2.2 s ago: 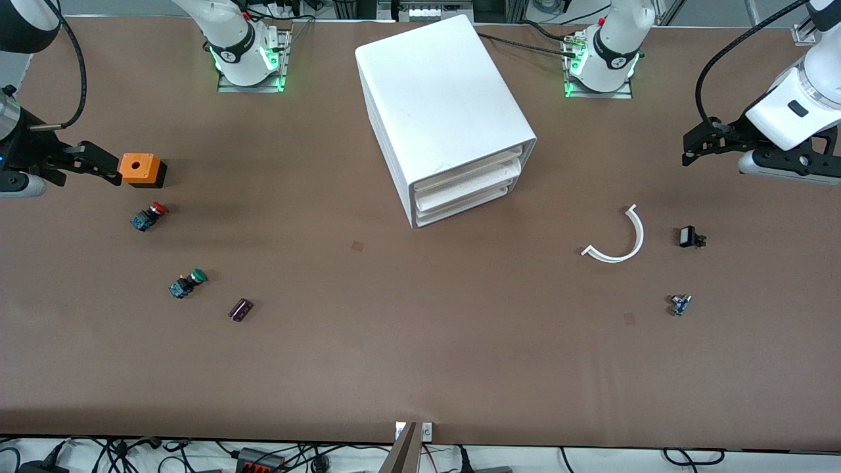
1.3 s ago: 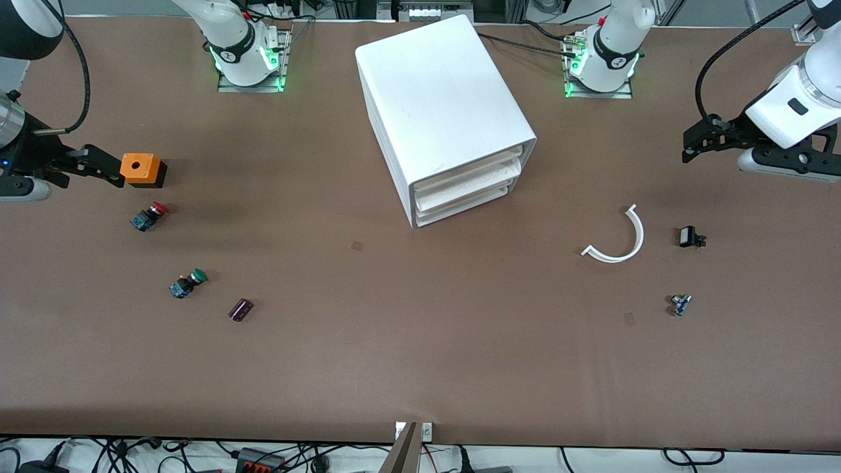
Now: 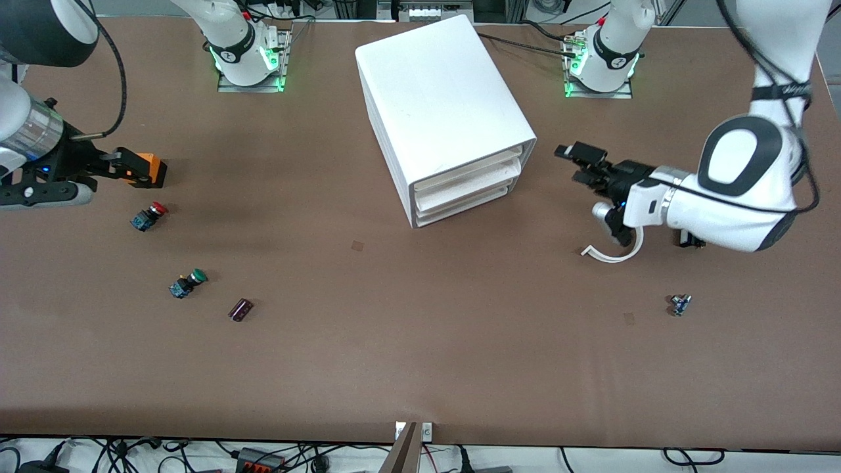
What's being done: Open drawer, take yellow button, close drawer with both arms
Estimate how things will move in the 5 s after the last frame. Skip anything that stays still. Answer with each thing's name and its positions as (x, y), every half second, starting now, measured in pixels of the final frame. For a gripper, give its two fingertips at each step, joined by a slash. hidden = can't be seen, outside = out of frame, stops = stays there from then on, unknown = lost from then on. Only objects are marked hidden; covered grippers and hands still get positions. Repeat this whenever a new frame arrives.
white drawer: (465, 169) (465, 169) (465, 169) (466, 171) (472, 180) (480, 190) stops
robot's left gripper: (558, 149)/(575, 173) (512, 167)/(517, 188) (497, 155)/(500, 173) (492, 157)/(493, 160) (506, 182)/(506, 186) (518, 213)/(518, 217) (529, 219)/(531, 234) (555, 214)/(568, 231) (591, 214)/(624, 230) (615, 210)/(657, 225) (654, 223)/(705, 235)
robot's right gripper: (95, 187)/(146, 184) (132, 207)/(179, 202) (135, 207)/(182, 202) (130, 207)/(177, 203) (138, 209)/(185, 204) (195, 216)/(242, 204) (307, 227)/(354, 212) (413, 206)/(456, 186) (454, 209)/(495, 193) (463, 215)/(502, 199) (465, 219)/(497, 206)

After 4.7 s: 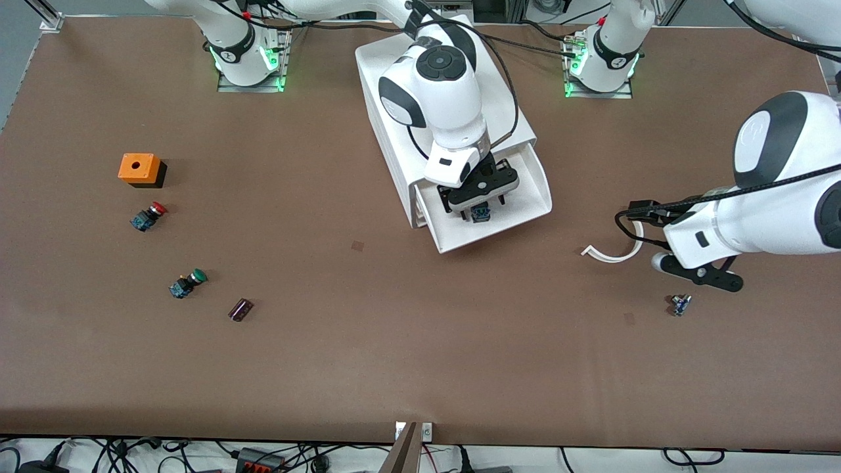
white drawer: (482, 196) (482, 196) (482, 196) (482, 196) (482, 196) (482, 196) (482, 196) (481, 194) (472, 180) (466, 170) (465, 169)
yellow push button: (478, 202) (478, 202) (478, 203) (470, 208) (407, 225) (343, 243) (289, 259) (289, 257) (283, 254) stops
robot's left gripper: (632, 216)/(677, 229) (658, 226)/(709, 238) (657, 227)/(708, 238) (652, 228)/(704, 236) (630, 233)/(678, 232) (573, 257)/(616, 249) (502, 257)/(541, 244) (481, 247)/(518, 234) (464, 213)/(502, 203) (455, 198)/(492, 188) (451, 189)/(488, 179)
robot's right gripper: (464, 218)/(500, 203) (466, 220)/(493, 210) (472, 220)/(489, 213) (473, 221)/(491, 214) (433, 234)/(453, 228) (320, 262)/(340, 262) (278, 275)/(295, 273) (274, 271)/(290, 268) (271, 265)/(286, 260) (263, 266)/(282, 260) (245, 272)/(281, 260)

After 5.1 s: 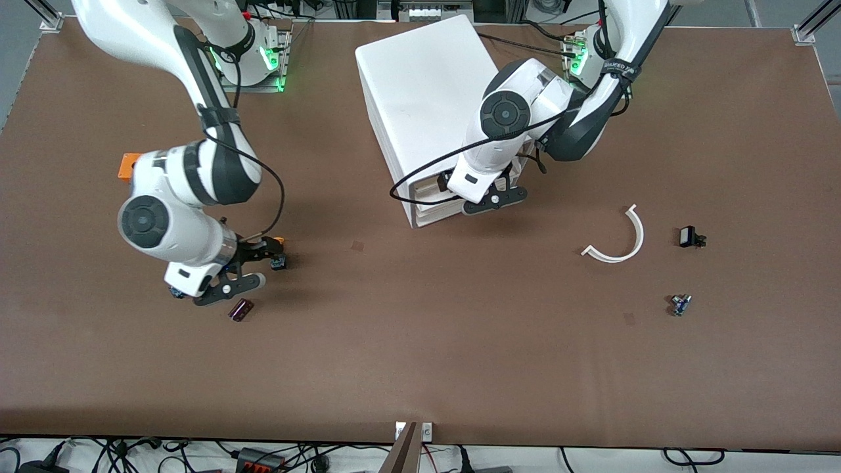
robot's left gripper: (451, 187)/(487, 177) (460, 195)/(497, 183) (534, 221)/(575, 210) (621, 214)/(668, 214) (698, 167)/(751, 172) (697, 158)/(750, 166) (696, 159)/(750, 167) (690, 157)/(745, 166) stops
robot's right gripper: (234, 269)/(272, 257) (195, 249)/(239, 240) (128, 225)/(178, 223) (52, 210)/(99, 216) (23, 197)/(76, 202) (32, 196)/(86, 200) (48, 174)/(99, 177) (48, 173)/(99, 176) (46, 173)/(98, 176) (50, 173)/(102, 175) (53, 173)/(105, 176)

